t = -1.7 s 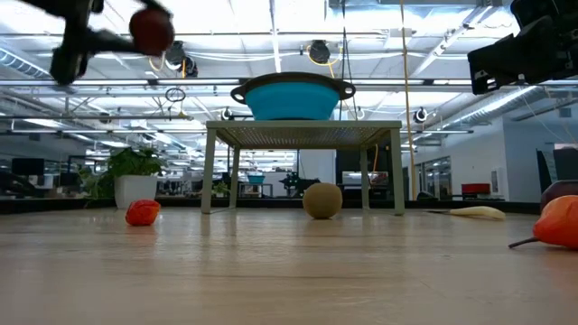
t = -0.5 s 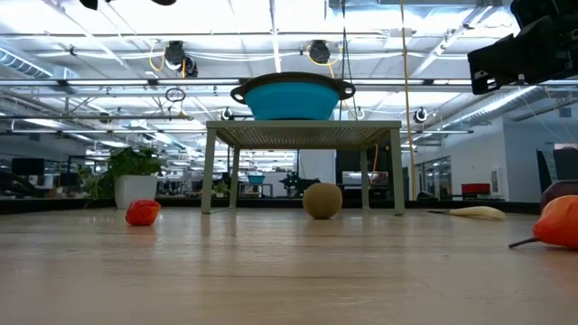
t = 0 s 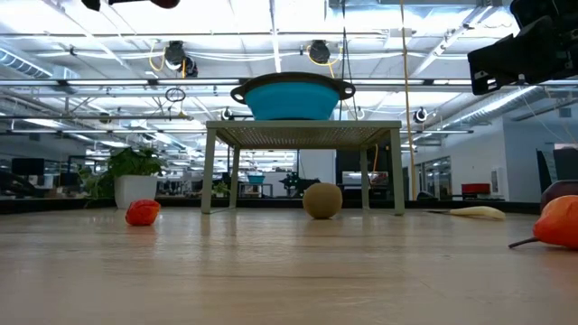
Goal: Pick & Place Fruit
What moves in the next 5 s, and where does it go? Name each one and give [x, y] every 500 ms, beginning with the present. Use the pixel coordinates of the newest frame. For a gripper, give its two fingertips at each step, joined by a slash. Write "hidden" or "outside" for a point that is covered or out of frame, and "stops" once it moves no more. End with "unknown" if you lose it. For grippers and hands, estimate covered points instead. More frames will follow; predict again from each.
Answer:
dark red round fruit: [165, 0] hidden hidden hidden [275, 11] [286, 40] hidden hidden hidden hidden hidden
robot's left gripper: outside outside outside outside [268, 8]/outside [285, 55]/[299, 49] [285, 89]/[299, 84] [286, 96]/[300, 90] [284, 97]/[301, 90] [270, 54]/[288, 39] outside

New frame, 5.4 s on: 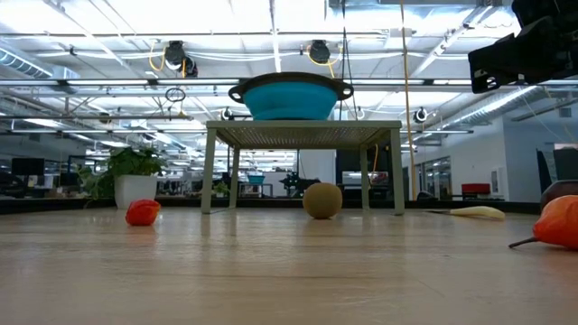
robot's left gripper: outside outside [222, 42]/[230, 8] [192, 62]/[196, 30] [163, 83]/[165, 55] [142, 90]/[139, 63] [131, 90]/[123, 64] [128, 88]/[116, 61] [126, 84]/[110, 56] [128, 83]/[113, 55] [126, 79]/[105, 50]
robot's right gripper: [470, 59]/[470, 59] [470, 58]/[470, 58] [467, 31]/[467, 31] [467, 26]/[467, 26] [446, 25]/[446, 25] [400, 13]/[400, 13] outside outside [320, 14]/[320, 14] [338, 43]/[338, 43] [338, 87]/[338, 87]

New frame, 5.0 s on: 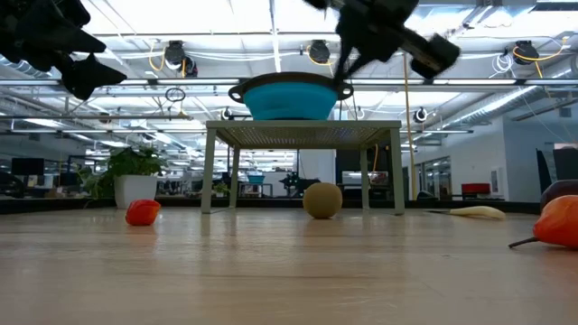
robot's right gripper: [338, 87]/[338, 87] [337, 103]/[337, 103] [335, 102]/[335, 102] [333, 104]/[334, 105] [327, 114]/[350, 129] [305, 131]/[339, 159] [295, 120]/[324, 149] [294, 113]/[321, 141] [308, 110]/[341, 130] [312, 142]/[346, 156] [319, 155]/[352, 166]

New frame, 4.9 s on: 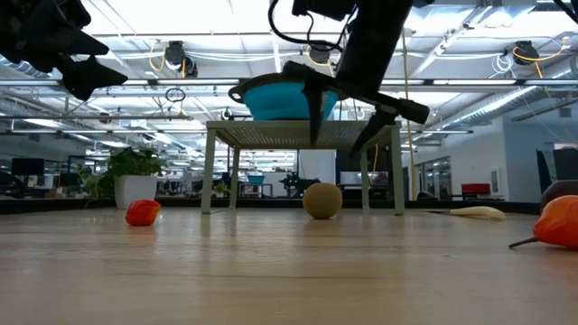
robot's right gripper: [316, 147]/[349, 159] [316, 165]/[350, 176] [317, 169]/[350, 179] [318, 175]/[350, 184] [314, 178]/[346, 188] [314, 179]/[345, 189] [307, 191]/[338, 201] [305, 194]/[337, 204] [303, 194]/[335, 204] [301, 193]/[332, 204] [304, 196]/[329, 204]

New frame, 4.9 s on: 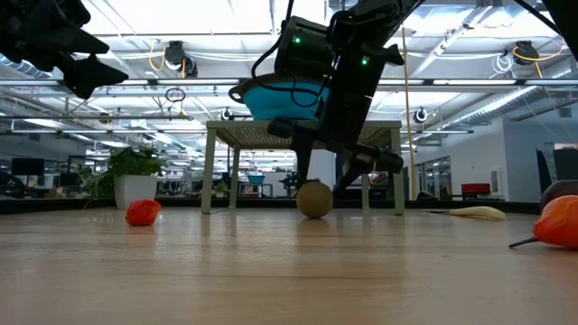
brown kiwi: [314, 200] [308, 181] [259, 78] [257, 39] [256, 0] [265, 0] [268, 6] [274, 18] [280, 29] [283, 43] [285, 60]
robot's right gripper: [304, 196]/[329, 204] [296, 173]/[322, 184] [247, 56]/[266, 81] outside/[251, 23] outside/[261, 3] outside outside [268, 12]/[276, 10] [272, 22]/[280, 20] [277, 35]/[286, 38] [278, 50]/[286, 55]

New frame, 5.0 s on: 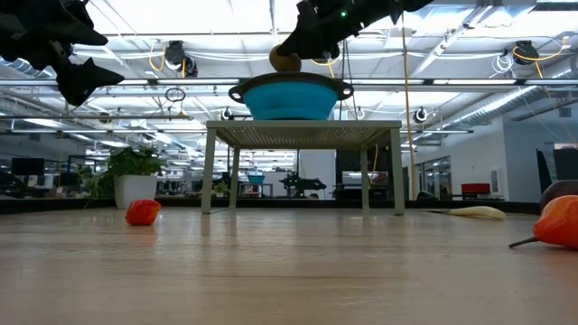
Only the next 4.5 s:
brown kiwi: [285, 60] [291, 76] [299, 78] [303, 78] [305, 78] hidden hidden hidden hidden hidden
robot's right gripper: [278, 50]/[286, 55] [283, 67]/[291, 73] [290, 68]/[298, 75] [297, 69]/[305, 76] [297, 68]/[305, 76] [294, 66]/[306, 77] [300, 33]/[308, 45] [311, 23]/[312, 26] [318, 0]/[318, 0] [363, 24]/[363, 24]

